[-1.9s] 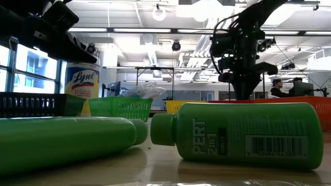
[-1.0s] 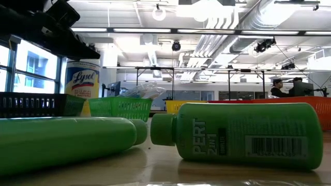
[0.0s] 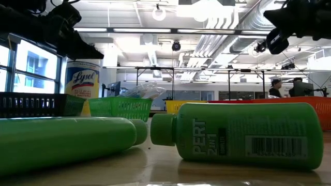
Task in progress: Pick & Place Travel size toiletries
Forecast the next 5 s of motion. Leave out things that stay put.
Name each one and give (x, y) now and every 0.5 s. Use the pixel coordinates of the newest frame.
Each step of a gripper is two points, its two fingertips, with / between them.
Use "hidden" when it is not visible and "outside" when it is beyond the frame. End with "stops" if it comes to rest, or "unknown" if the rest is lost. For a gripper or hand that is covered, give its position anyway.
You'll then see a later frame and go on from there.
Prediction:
robot's right gripper: (265, 14)/(265, 14) (268, 21)/(268, 21) (274, 18)/(274, 18) (272, 23)/(272, 23) (269, 29)/(269, 29) (268, 32)/(268, 32) (267, 30)/(267, 30) (268, 30)/(268, 31) (262, 39)/(261, 39) (265, 36)/(265, 36) (266, 30)/(266, 30)

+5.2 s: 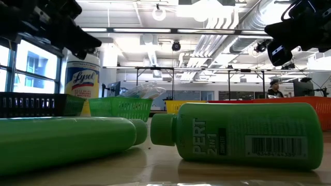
small green Pert shampoo bottle: (241, 135) (241, 135) (241, 135) (241, 135) (241, 135) (241, 135) (241, 135) (241, 135) (241, 135) (240, 130) (212, 13)
robot's left gripper: (100, 44)/(100, 44) (124, 16)/(124, 16) (158, 31)/(158, 31) (174, 52)/(170, 51) (178, 54)/(175, 50) (187, 43)/(183, 29) (212, 82)/(209, 59) (215, 122)/(214, 118) (223, 145)/(225, 154) (221, 153)/(220, 157) (211, 43)/(208, 39)

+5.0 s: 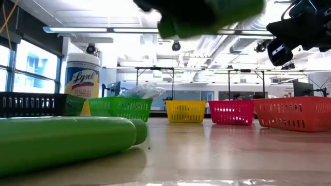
small green Pert shampoo bottle: (212, 13) (146, 5) (114, 13) (91, 26) (77, 39) (77, 46) (78, 43) (82, 35) (85, 28) (103, 30) (130, 38)
robot's left gripper: (211, 43)/(208, 39) (158, 8)/(155, 4) (116, 20)/(113, 17) (94, 35)/(90, 32) (86, 45)/(83, 43) (86, 50)/(83, 48) (86, 52)/(83, 50) (87, 57)/(85, 56) (90, 44)/(89, 42) (106, 22)/(107, 21) (135, 22)/(137, 22)
robot's right gripper: (268, 28)/(268, 28) (270, 26)/(270, 27) (267, 28)/(267, 28) (266, 28)/(266, 28) stops

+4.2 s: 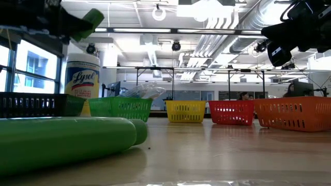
small green Pert shampoo bottle: (87, 25) (114, 33) (141, 41) (169, 49) (183, 71) (189, 88) (189, 98) (189, 100) (180, 114) stops
yellow plastic basket: (186, 111) (186, 111) (186, 111) (186, 111) (186, 111) (186, 111) (186, 111) (183, 111) (179, 111) stops
robot's left gripper: (93, 30)/(92, 28) (119, 16)/(120, 16) (145, 29)/(146, 30) (166, 50)/(165, 53) (182, 71)/(178, 75) (188, 87)/(184, 91) (189, 96)/(184, 100) (189, 98)/(183, 102) (188, 92)/(177, 101) (164, 22)/(157, 29) outside

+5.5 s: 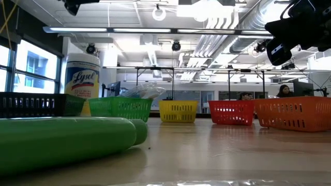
robot's left gripper: (98, 0)/(98, 0) (93, 10)/(93, 10) (88, 35)/(88, 35) (76, 24)/(76, 24) (67, 34)/(67, 34) (70, 38)/(70, 38) (74, 38)/(74, 38) stops
robot's right gripper: (266, 27)/(266, 27) (266, 27)/(266, 27) (266, 28)/(266, 28) (266, 28)/(266, 28) (266, 30)/(266, 30) (265, 18)/(265, 18) (272, 12)/(271, 12) outside outside outside outside

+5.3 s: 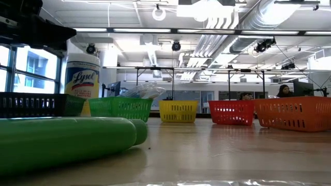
blue toothbrush in clear wrapper: hidden hidden hidden hidden (278, 24) (275, 34) (264, 42) (221, 29) (178, 41) (151, 50) (145, 58)
robot's right gripper: outside outside outside outside (270, 12)/(269, 12) (267, 20)/(266, 21) (260, 29)/(259, 30) (216, 19)/(216, 20) (165, 37)/(165, 38) (142, 49)/(142, 49) (137, 58)/(137, 58)

